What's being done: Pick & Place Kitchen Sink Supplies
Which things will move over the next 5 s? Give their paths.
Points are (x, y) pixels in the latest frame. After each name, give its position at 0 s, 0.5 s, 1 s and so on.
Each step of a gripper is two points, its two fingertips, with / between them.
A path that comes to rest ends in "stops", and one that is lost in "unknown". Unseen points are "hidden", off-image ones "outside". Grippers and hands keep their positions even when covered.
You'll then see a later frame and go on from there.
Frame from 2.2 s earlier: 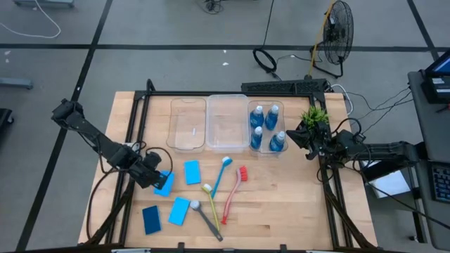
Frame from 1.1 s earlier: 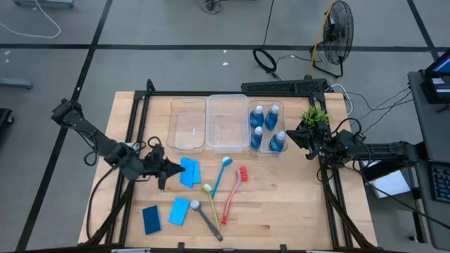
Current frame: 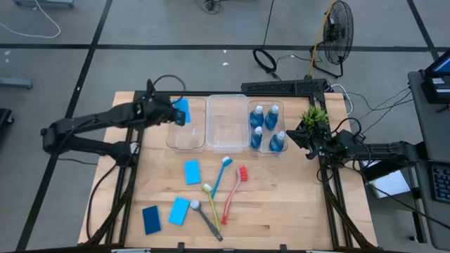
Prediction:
light blue sponge: (181, 111) (189, 112) (193, 119) stops
robot's left gripper: (177, 108)/(177, 108) (185, 111)/(185, 111) (188, 116)/(188, 116) (189, 117)/(190, 117) (188, 116)/(191, 117) (180, 112)/(188, 115) (182, 128)/(188, 130) (169, 166)/(177, 167) (150, 182)/(162, 182) (151, 204)/(164, 204) (148, 218)/(161, 218)

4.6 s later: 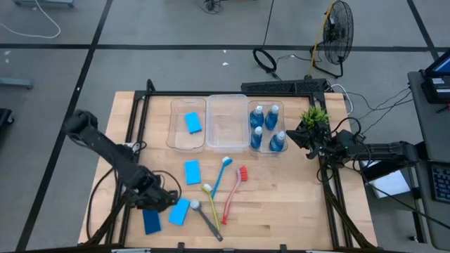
dark blue sponge: (151, 220) (151, 220) (152, 221) (152, 222) (153, 217) (160, 193) (179, 185) (185, 185) (179, 170) (174, 156) (178, 131)
robot's left gripper: (152, 208)/(165, 208) (146, 219)/(158, 219) (148, 222)/(160, 223) (156, 221)/(156, 221) (156, 218)/(156, 218) (161, 197)/(161, 197) (181, 189)/(181, 189) (185, 192)/(185, 192) (177, 186)/(177, 186) (178, 167)/(178, 167) (179, 130)/(179, 130)
robot's right gripper: (285, 134)/(285, 134) (285, 134)/(285, 134) (285, 134)/(285, 134) (285, 134)/(285, 134) (285, 134)/(285, 134) (285, 134)/(285, 134) (285, 134)/(285, 134) (285, 134)/(285, 134) (284, 136)/(284, 136) (279, 143)/(279, 143) (279, 144)/(279, 144)

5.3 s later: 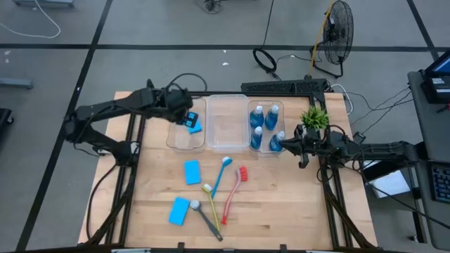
dark blue sponge: (181, 115) (187, 116) (186, 121) (188, 124) (188, 124) (192, 127) stops
robot's left gripper: (184, 115)/(184, 115) (189, 114)/(189, 114) (186, 123)/(186, 123) (188, 125)/(188, 125) (187, 125)/(189, 125) (183, 123)/(191, 125) (179, 126)/(187, 128) (179, 151)/(185, 152) (177, 170)/(184, 170) (172, 193)/(182, 194) (169, 207)/(183, 210)

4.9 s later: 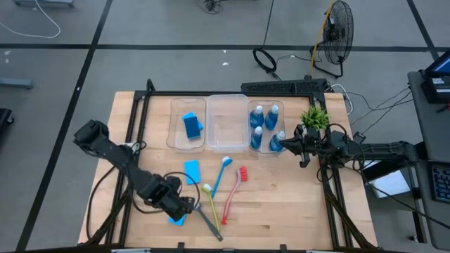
light blue sponge: (179, 211) (179, 211) (179, 211) (179, 211) (179, 211) (177, 212) (176, 213) hidden (178, 188) (187, 182) (188, 168)
robot's left gripper: (170, 204)/(183, 207) (170, 210)/(185, 213) (170, 210)/(185, 213) (170, 210)/(186, 213) (173, 213)/(189, 216) (173, 219)/(188, 222) (177, 218)/(180, 219) (172, 217)/(172, 217) (183, 197)/(183, 197) (190, 194)/(190, 194) (192, 185)/(192, 185)

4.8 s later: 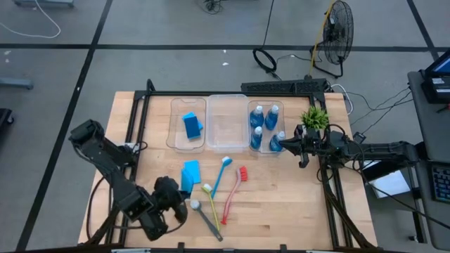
light blue sponge: (186, 181) (191, 148) (179, 103) (181, 109) (184, 115) (187, 119) (190, 121) stops
robot's left gripper: (191, 192)/(191, 192) (196, 158)/(196, 158) (185, 111)/(185, 111) (186, 113)/(186, 113) (188, 120)/(188, 120) (190, 125)/(191, 124) (188, 125)/(194, 125) (188, 123)/(196, 122) (190, 148)/(193, 149) (191, 172)/(195, 175) (183, 176)/(189, 177)

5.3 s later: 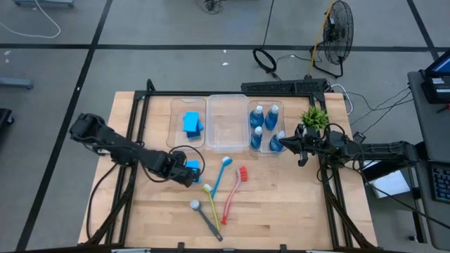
light blue sponge: (192, 172) (192, 172) (192, 172) (191, 173) (190, 174) (186, 174) (183, 176) (188, 183) (186, 172) (183, 157) (181, 148)
robot's left gripper: (184, 174)/(190, 175) (184, 171)/(190, 172) (184, 169)/(191, 170) (187, 176)/(194, 176) (188, 176)/(188, 176) (178, 174)/(178, 174) (179, 171)/(179, 171) (186, 180)/(186, 180) (184, 176)/(184, 176) (178, 179)/(178, 179) (179, 131)/(179, 131)

